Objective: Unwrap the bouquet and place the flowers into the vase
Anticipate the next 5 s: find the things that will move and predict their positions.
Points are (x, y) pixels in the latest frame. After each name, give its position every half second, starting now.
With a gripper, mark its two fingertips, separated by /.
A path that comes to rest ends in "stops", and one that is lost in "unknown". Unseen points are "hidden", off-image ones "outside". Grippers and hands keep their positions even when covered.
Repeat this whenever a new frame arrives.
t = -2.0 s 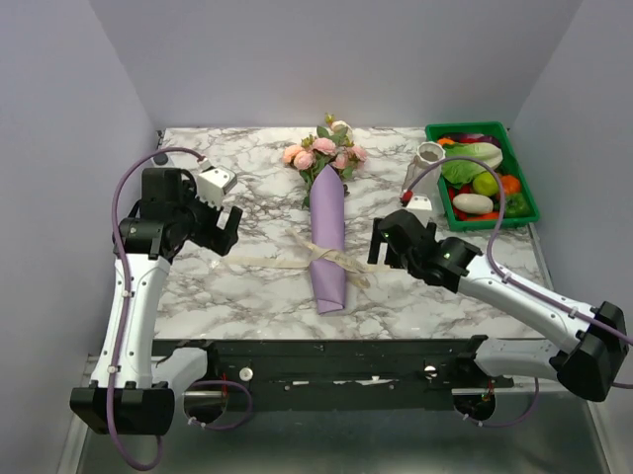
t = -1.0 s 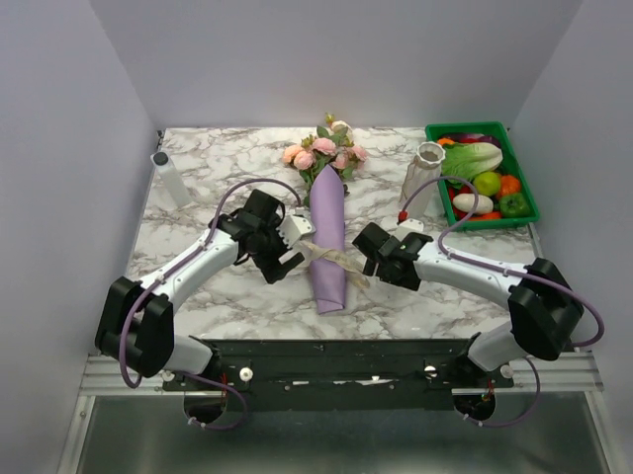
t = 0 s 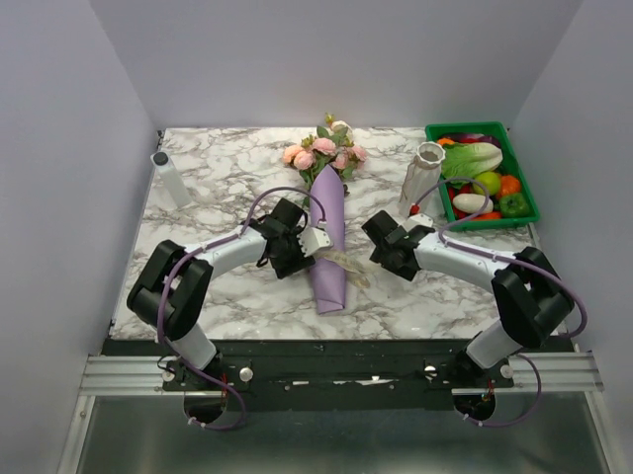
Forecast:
cream ribbon: (309, 260) (310, 259) (316, 258) (318, 257) (318, 257) (318, 257) (318, 256) (317, 256) (316, 256) (316, 253) (306, 246)
robot's left gripper: (285, 256)/(291, 274) (286, 262)/(286, 262) (285, 250)/(285, 250) (281, 250)/(281, 250) (278, 249)/(278, 249) (277, 248)/(277, 248) (276, 248)/(276, 248) (276, 248)/(276, 248) (276, 249)/(276, 249) (274, 250)/(274, 250) (213, 234)/(213, 234)
robot's right gripper: (382, 260)/(403, 271) (380, 261)/(395, 269) (386, 261)/(386, 261) (406, 272)/(406, 272) (370, 257)/(392, 266) (343, 256)/(363, 253) (329, 258)/(344, 253) (333, 259)/(340, 257) (335, 256)/(337, 255) (341, 246)/(341, 246) (395, 232)/(395, 232)

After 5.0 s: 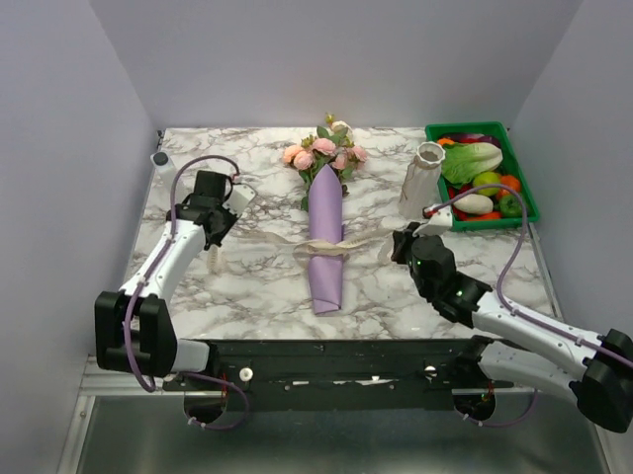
cream ribbon: (306, 246) (299, 257) stops
robot's left gripper: (213, 234)/(213, 234) (155, 227)/(165, 232) (214, 201)/(240, 226) (292, 250)/(302, 274) (311, 248)/(319, 271) (318, 253)/(323, 270) (320, 257)/(323, 269) (316, 256)/(319, 265) (318, 262)/(319, 266) (318, 262)/(318, 262) (337, 254)/(337, 255)
robot's right gripper: (396, 232)/(396, 232) (454, 241)/(458, 243) (424, 230)/(451, 238) (417, 229)/(442, 231) (405, 231)/(429, 229) (407, 223)/(431, 221) (409, 226)/(433, 224) (406, 232)/(428, 230) (406, 233)/(423, 231) stops

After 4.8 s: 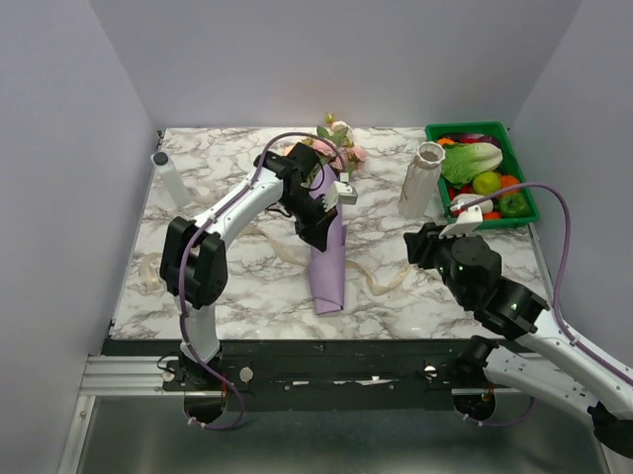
purple wrapping paper: (327, 241) (327, 241) (328, 241) (328, 242) (325, 242) (332, 246) (346, 253) (349, 256) (346, 256) stops
robot's left gripper: (326, 250)/(326, 251) (323, 261)/(325, 273) (314, 258)/(317, 272) (318, 266)/(318, 267) (321, 258)/(321, 258) (339, 260)/(339, 260) (356, 249)/(362, 268) (332, 222)/(346, 242) (274, 198)/(296, 215) (265, 196)/(288, 215) (263, 199)/(287, 218)
robot's right gripper: (406, 233)/(422, 231) (408, 232)/(426, 231) (407, 233)/(425, 232) (404, 234)/(419, 232) (404, 233)/(419, 231) (407, 236)/(422, 234) (409, 237)/(435, 234) (381, 254)/(403, 250) (350, 272)/(366, 270) (349, 270)/(355, 270) (351, 270)/(351, 270)

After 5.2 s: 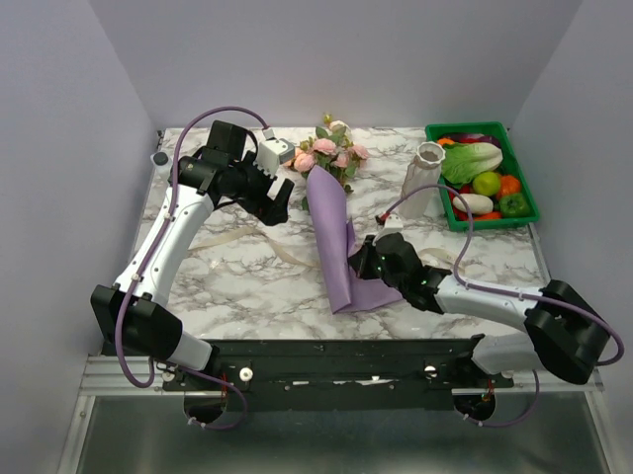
robot's left gripper: (263, 199)/(287, 218) (260, 196)/(285, 215) (281, 196)/(299, 214) (304, 201)/(314, 214) (299, 201)/(308, 214) (301, 202)/(309, 211) (264, 196)/(278, 205) (249, 190)/(264, 201) (248, 195)/(263, 206) stops
robot's right gripper: (349, 258)/(349, 258) (328, 225)/(329, 225) (339, 252)/(355, 247) (361, 240)/(374, 235) (343, 266)/(360, 255) (331, 326)/(343, 304) (328, 320)/(334, 299) (326, 322)/(331, 301) (354, 258)/(367, 253) (351, 270)/(359, 268) (343, 271)/(355, 269)

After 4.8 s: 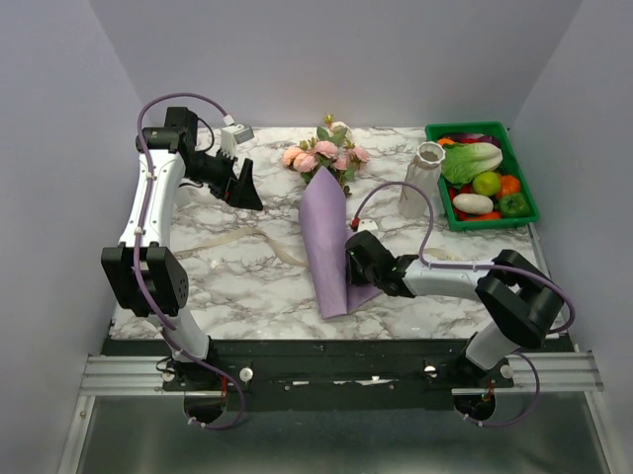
purple wrapping paper: (336, 252) (332, 252) (332, 252) (331, 252) (330, 251) (330, 251) (330, 251) (330, 251) (330, 253) (320, 243) (316, 234)
robot's left gripper: (246, 195)/(262, 207) (246, 196)/(262, 207) (245, 227)/(262, 236) (251, 243)/(267, 253) (272, 244)/(285, 257) (296, 189)/(306, 206) (301, 187)/(308, 199) (301, 196)/(306, 206) (305, 195)/(305, 195) (310, 184)/(310, 184) (317, 132)/(317, 132)
robot's right gripper: (346, 272)/(353, 271) (337, 268)/(348, 266) (315, 252)/(325, 249) (327, 261)/(340, 258) (344, 259)/(356, 256) (354, 255)/(365, 252) (355, 249)/(366, 245) (353, 246)/(364, 242) stops

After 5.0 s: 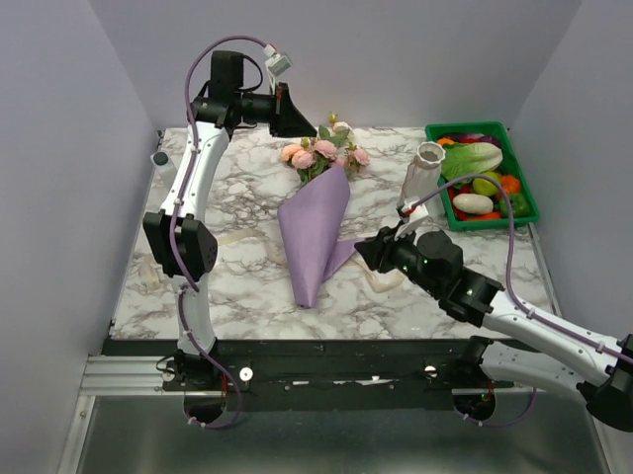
robot's left gripper: (317, 132)/(317, 132) (294, 171)/(304, 180) (284, 205)/(290, 217) (288, 201)/(288, 203) (292, 192)/(293, 200) (283, 196)/(284, 209) (288, 206)/(287, 220) (288, 217)/(288, 219) (294, 215)/(294, 215) (307, 182)/(307, 182) (289, 194)/(290, 202)

